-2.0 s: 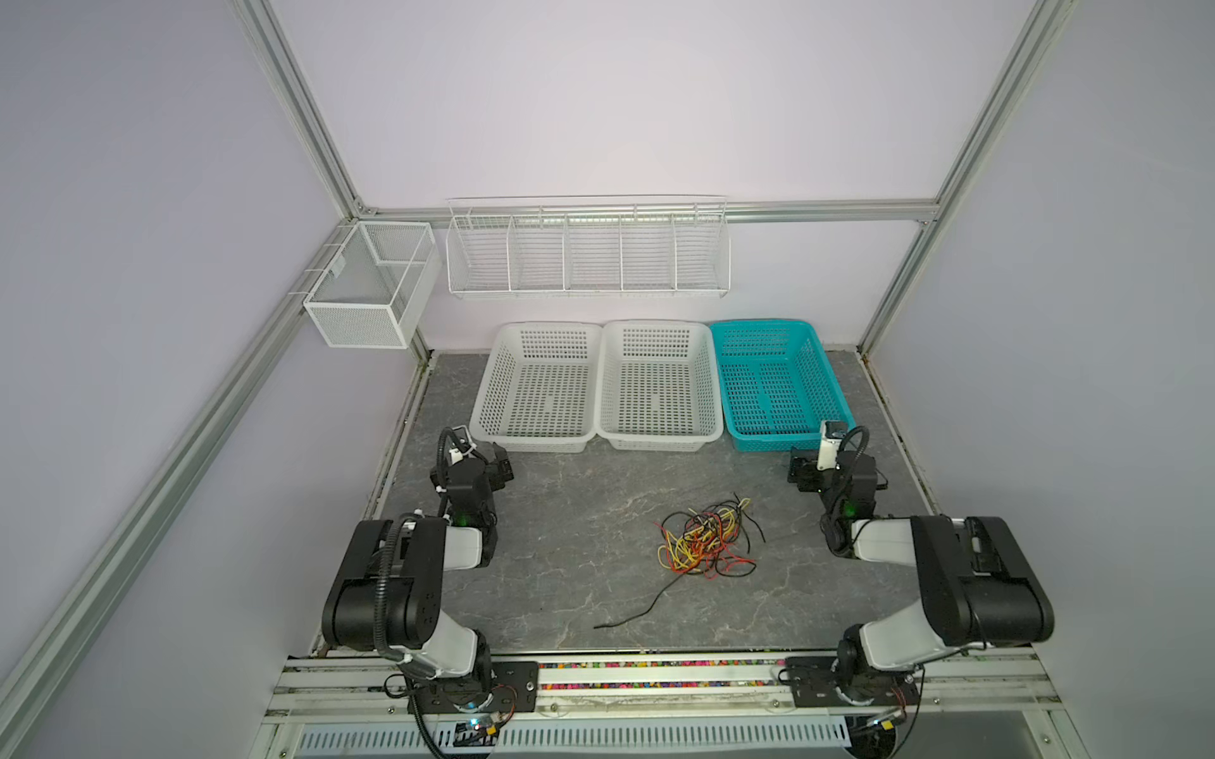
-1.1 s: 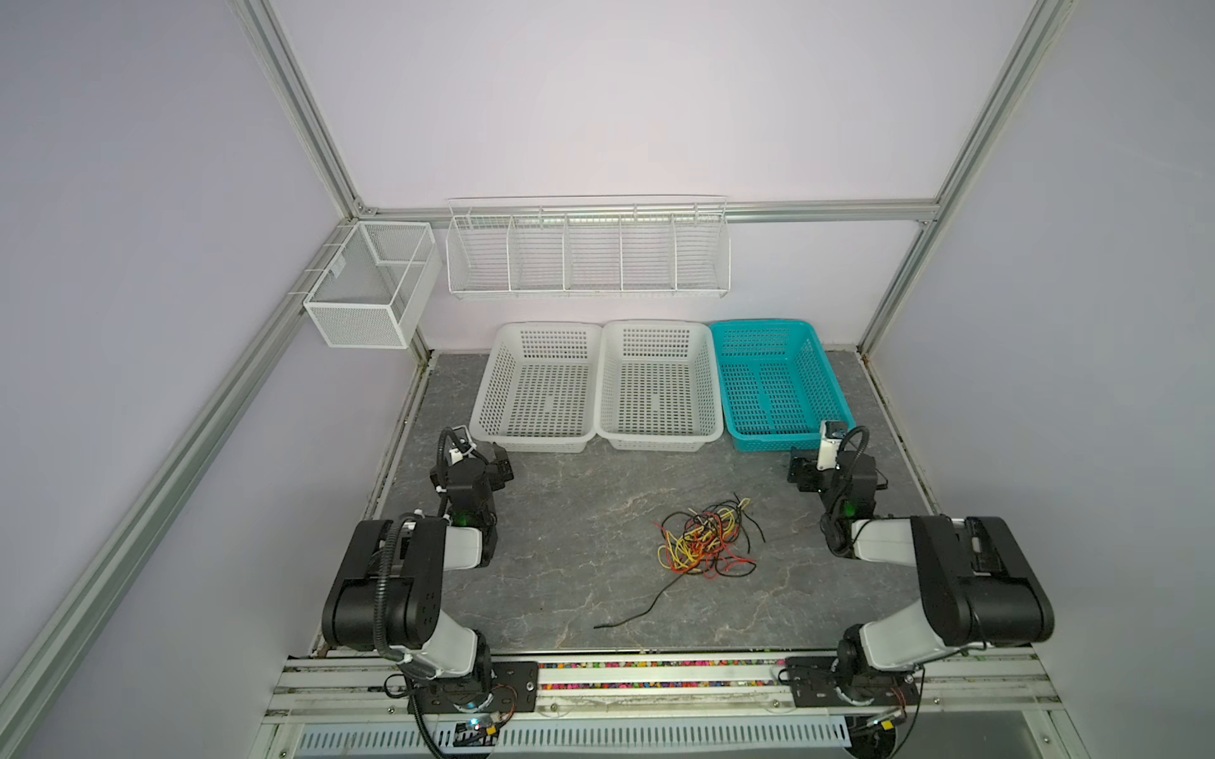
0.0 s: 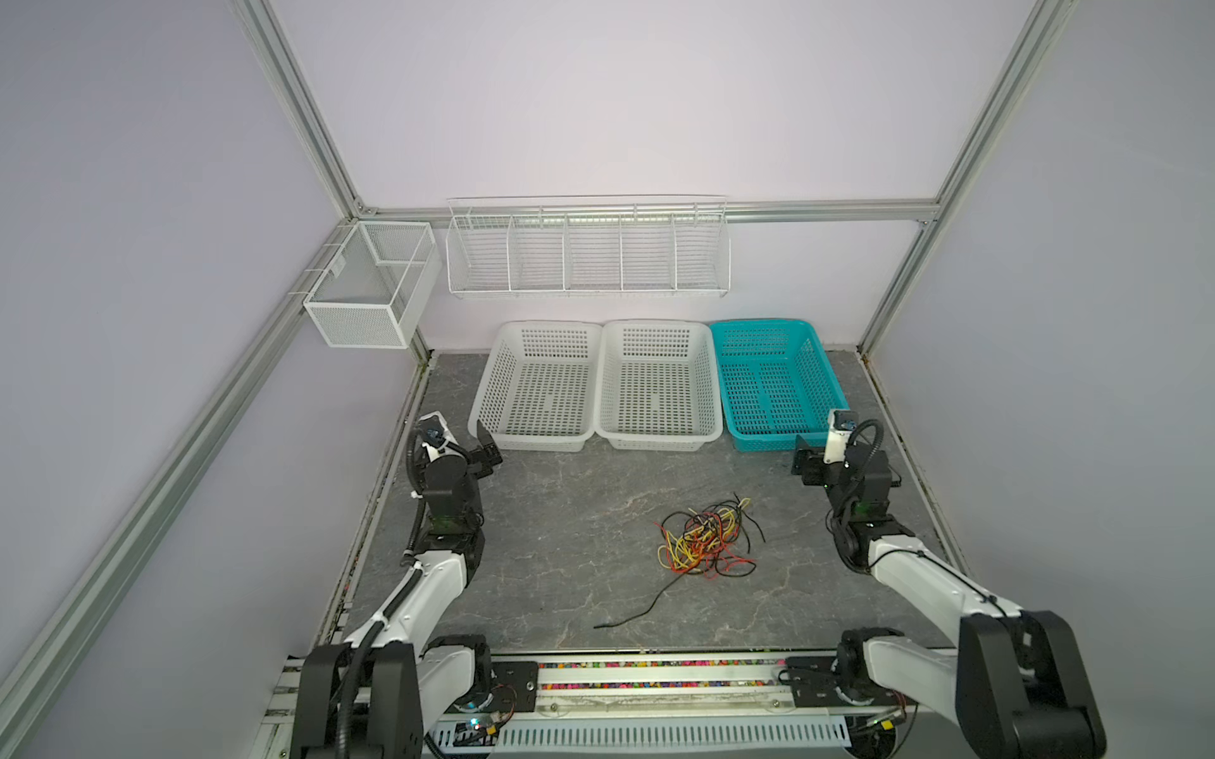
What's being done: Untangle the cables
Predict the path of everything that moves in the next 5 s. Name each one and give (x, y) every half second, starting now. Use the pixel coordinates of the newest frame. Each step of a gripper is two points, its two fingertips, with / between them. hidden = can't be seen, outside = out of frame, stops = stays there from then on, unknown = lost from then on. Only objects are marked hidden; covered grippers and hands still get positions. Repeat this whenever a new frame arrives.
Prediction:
yellow cable: (699, 541) (699, 541) (699, 541) (695, 541) (674, 550) (661, 546) (649, 552) (655, 557) stops
red cable: (710, 548) (710, 548) (710, 548) (707, 548) (683, 556) (668, 558) (655, 556) (661, 553) stops
black cable: (702, 546) (702, 546) (702, 546) (701, 546) (680, 558) (668, 564) stops
left gripper: (480, 425)/(494, 448) (494, 404)/(503, 435) (564, 463)/(568, 488) (599, 501)/(601, 522) (611, 522)/(613, 541) (626, 539)/(628, 560) (640, 546)/(644, 565) (646, 554)/(648, 565) stops
right gripper: (799, 438)/(795, 459) (788, 421)/(792, 450) (744, 522)/(742, 545) (720, 525)/(720, 546) (691, 531)/(693, 546) (674, 533)/(676, 545) (659, 533)/(661, 543) (668, 539)/(670, 549) (677, 541)/(679, 550) (681, 539)/(683, 549) (686, 544)/(686, 562)

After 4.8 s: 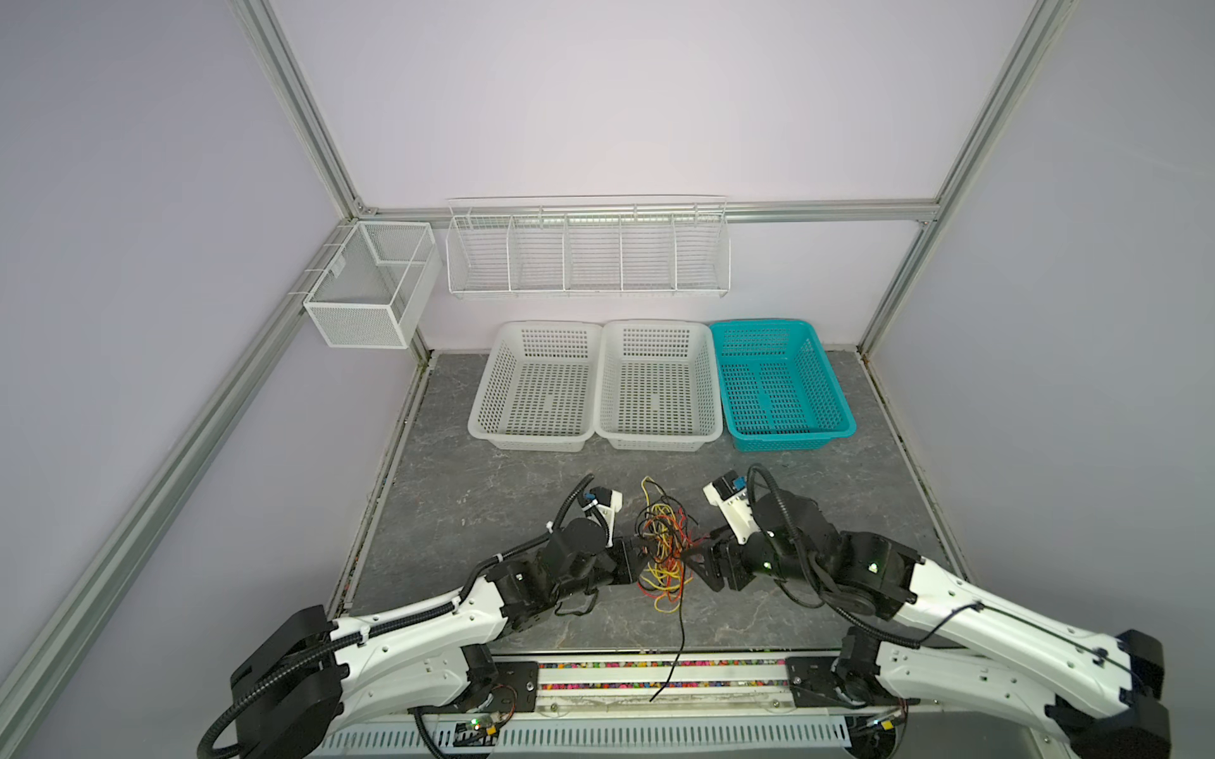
yellow cable: (663, 552) (663, 556) (660, 563) (659, 571) (657, 575) (657, 579) (658, 579) (662, 578) (678, 563) (717, 556) (735, 559)
red cable: (668, 550) (668, 556) (668, 564) (668, 573) (668, 574) (670, 577) (671, 579) (671, 572) (692, 561) (729, 561) (740, 567)
black cable: (666, 558) (666, 564) (664, 570) (663, 576) (661, 578) (662, 581) (663, 580) (675, 570) (695, 546) (716, 549) (724, 564)
left gripper: (651, 552)/(651, 560) (651, 556)/(651, 564) (651, 561)/(651, 569) (651, 565)/(651, 573) (651, 567)/(651, 574) (652, 569)/(652, 576) (653, 569)/(653, 577) (655, 570)/(655, 578) (661, 571)/(661, 579) (668, 571)/(668, 578) (672, 570)/(672, 576)
right gripper: (685, 545)/(685, 560) (687, 543)/(687, 565) (681, 540)/(681, 564) (682, 530)/(680, 559) (676, 534)/(679, 552) (659, 537)/(664, 549) (654, 524)/(658, 532) (681, 482)/(684, 488) (725, 442)/(727, 448) (743, 463)/(745, 469) (750, 517)/(754, 532)

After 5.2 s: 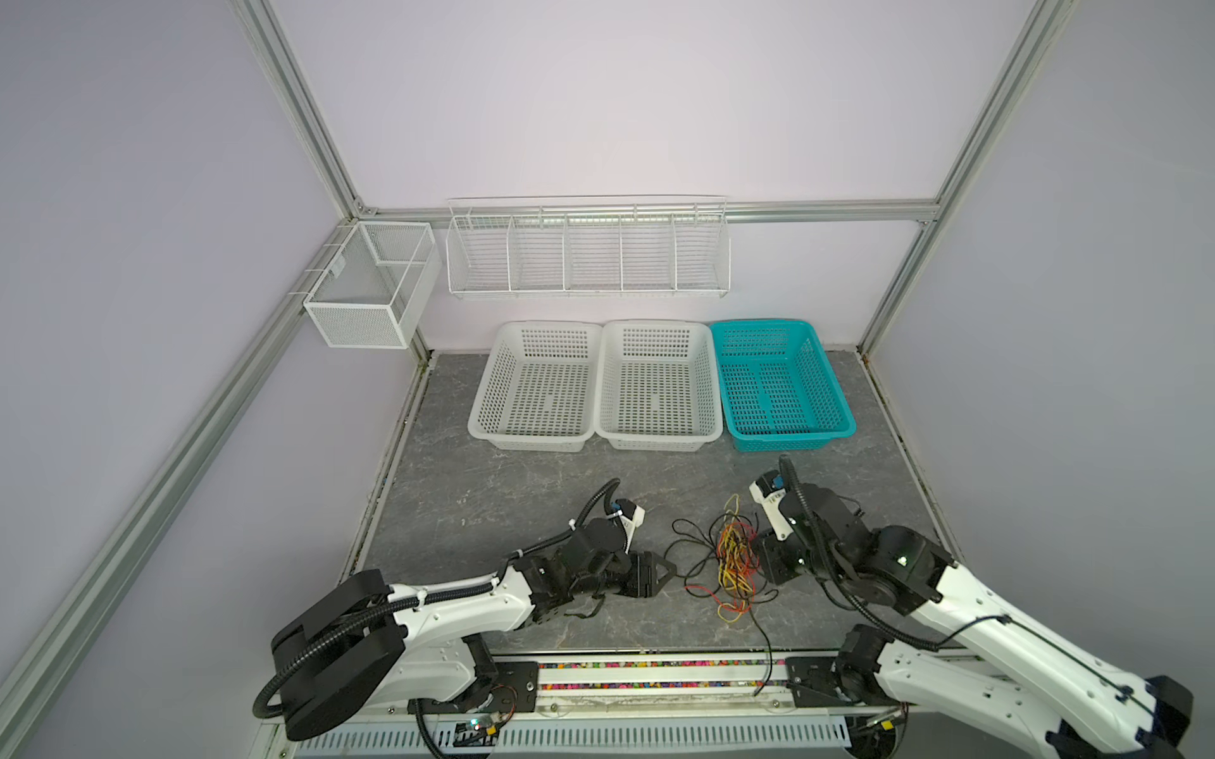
yellow cable: (735, 560) (735, 560) (735, 560) (734, 560) (712, 555) (683, 546) (693, 538) (703, 536) (700, 557) (697, 564) (692, 567)
red cable: (737, 569) (737, 569) (737, 569) (735, 569) (714, 562) (690, 548) (700, 539) (710, 538) (706, 560) (703, 570) (696, 570)
black cable: (723, 567) (723, 567) (723, 567) (723, 568) (710, 568) (692, 563) (699, 555) (703, 556) (698, 575) (696, 583) (692, 586)
right gripper: (754, 539)/(759, 560) (733, 554)/(740, 571) (740, 553)/(748, 571) (739, 556)/(748, 571) (705, 540)/(711, 550) (675, 507)/(679, 515) (698, 485)/(700, 492) (715, 500)/(719, 509) (709, 544)/(717, 556) (706, 572)/(717, 586) (698, 576)/(708, 589)

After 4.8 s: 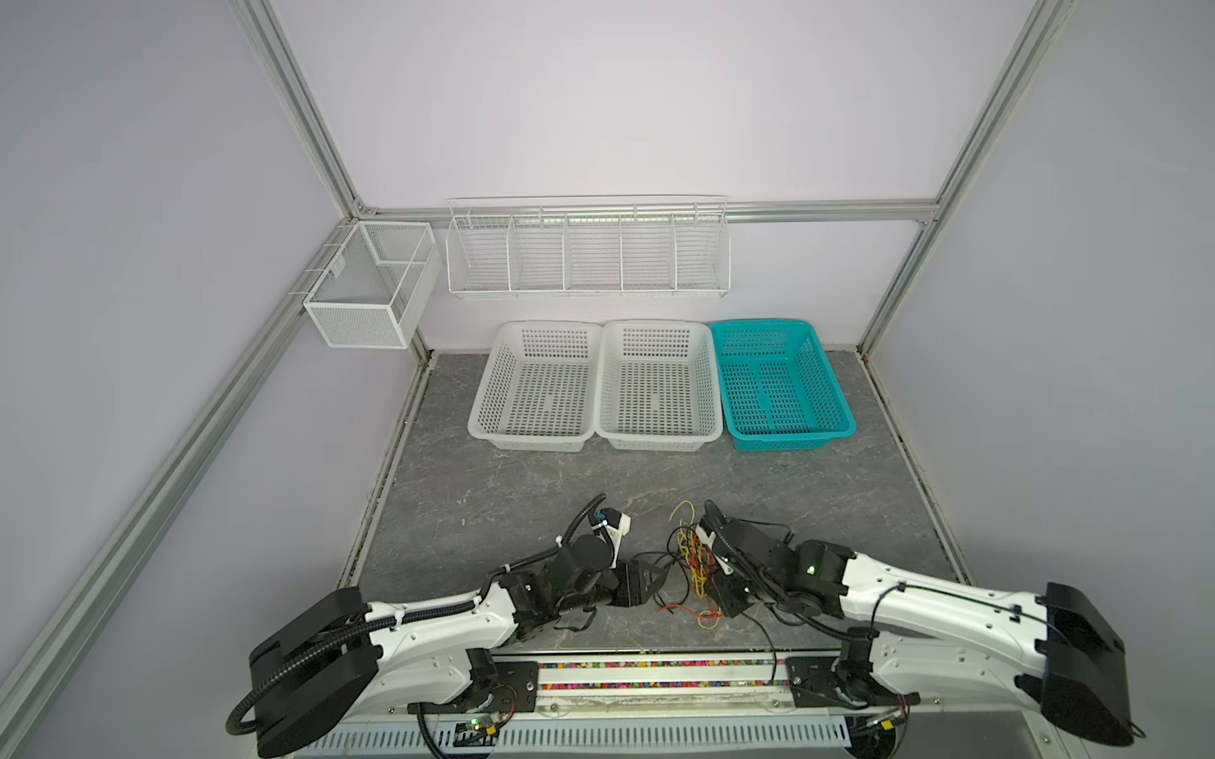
yellow cable: (697, 564) (685, 573) (683, 571) (689, 560) (696, 550) (703, 539) (711, 528) (741, 525) (697, 548) (634, 564) (624, 566)
red cable: (701, 571) (690, 568) (691, 566) (701, 564) (707, 557) (710, 546) (714, 536) (743, 530) (700, 548) (635, 559) (624, 563)
black cable: (695, 583) (688, 591) (690, 592) (698, 589) (701, 583) (702, 573) (702, 564) (697, 538) (662, 533) (635, 537) (628, 534)
left gripper: (661, 575)/(661, 581) (674, 570)/(674, 577) (685, 568)/(685, 576) (693, 570)/(693, 578) (694, 568)/(694, 575) (689, 562)/(689, 569) (684, 556)/(684, 562) (647, 537)/(647, 543) (618, 515)/(619, 521) (621, 504)/(623, 510) (628, 502)/(630, 507)
right gripper: (704, 579)/(716, 594) (689, 572)/(697, 582) (687, 561)/(692, 568) (694, 546)/(697, 553) (707, 535)/(708, 542) (723, 527)/(724, 533) (740, 518)/(740, 525) (785, 516)/(786, 525) (762, 535)/(766, 547) (716, 524)/(703, 545) (658, 520)/(640, 543)

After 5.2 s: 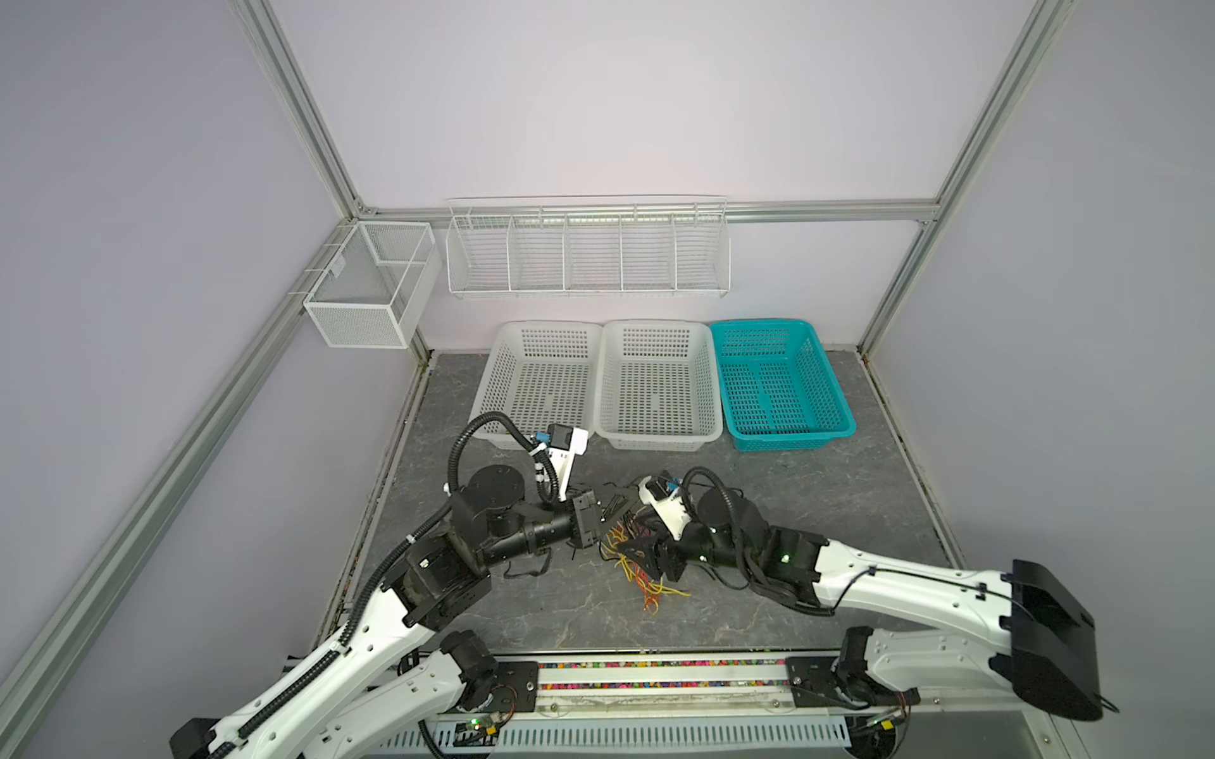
yellow cable: (634, 565) (629, 559) (634, 543) (643, 536) (655, 533) (650, 533) (648, 538) (645, 540) (647, 536) (661, 530) (644, 535)
red cable: (634, 565) (632, 563) (639, 550) (648, 542) (659, 539) (659, 534) (654, 538) (653, 542) (658, 541) (681, 523) (664, 526)
black cable: (628, 531) (631, 530) (636, 524) (640, 522) (644, 522) (645, 528) (643, 534) (642, 537) (649, 534) (676, 519) (672, 541)
left gripper: (628, 501)/(630, 507) (625, 513)/(627, 521) (637, 525)/(640, 537) (645, 534)/(648, 546) (649, 541)/(651, 550) (643, 542)/(645, 550) (639, 545)/(641, 553) (638, 546)/(640, 554) (638, 547)/(640, 554) (638, 548)/(640, 554) (619, 550)/(621, 556)
right gripper: (632, 526)/(619, 546) (632, 513)/(632, 524) (642, 499)/(643, 506) (642, 498)/(644, 503) (636, 505)/(638, 510) (668, 506)/(663, 521) (685, 520)/(670, 541) (665, 532)/(658, 546) (677, 530)/(678, 539) (733, 503)/(735, 510) (742, 528)/(744, 537)

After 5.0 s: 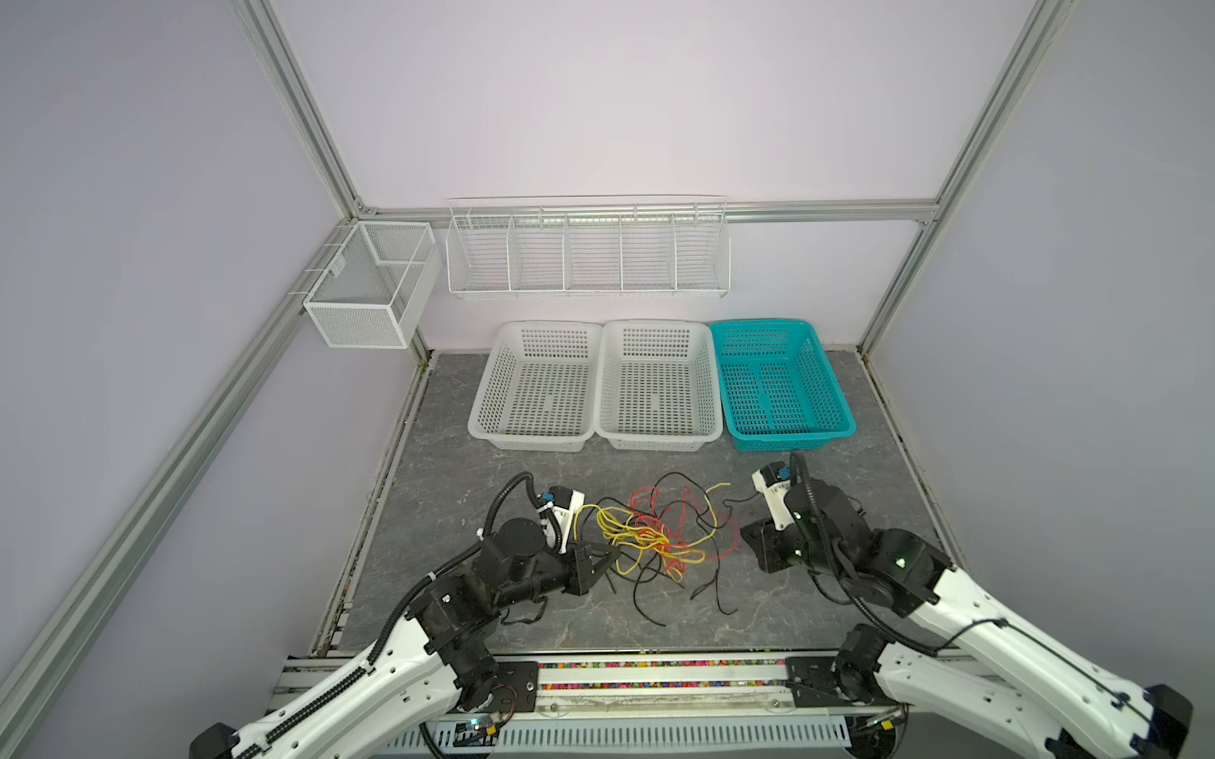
yellow cable: (644, 535) (636, 552) (636, 558) (635, 558) (632, 558) (628, 557) (624, 556) (624, 556) (617, 546) (625, 541) (628, 537)
red cable: (664, 526) (644, 550) (642, 554) (639, 553) (635, 552) (629, 553) (623, 554) (619, 553) (611, 543) (617, 539) (621, 537)
black cable: (672, 541) (664, 546) (676, 560) (673, 560) (680, 550) (699, 527) (718, 503) (752, 479) (733, 488) (678, 550) (666, 560)
left gripper: (619, 550)/(621, 556) (619, 558)/(621, 564) (619, 562)/(621, 567) (615, 564)/(617, 570) (611, 565)/(613, 571) (607, 565)/(607, 571) (602, 564)/(602, 571) (600, 560)/(600, 568) (596, 546)/(596, 554) (602, 543)/(602, 550) (606, 539)/(606, 546)
right gripper: (742, 528)/(744, 537) (720, 518)/(723, 529) (661, 512)/(666, 524) (661, 518)/(669, 532) (692, 503)/(700, 517) (770, 455)/(775, 466) (848, 408)/(849, 415) (922, 349)/(921, 356) (896, 370)/(894, 378) (767, 512)/(769, 520) (699, 556)/(706, 565)

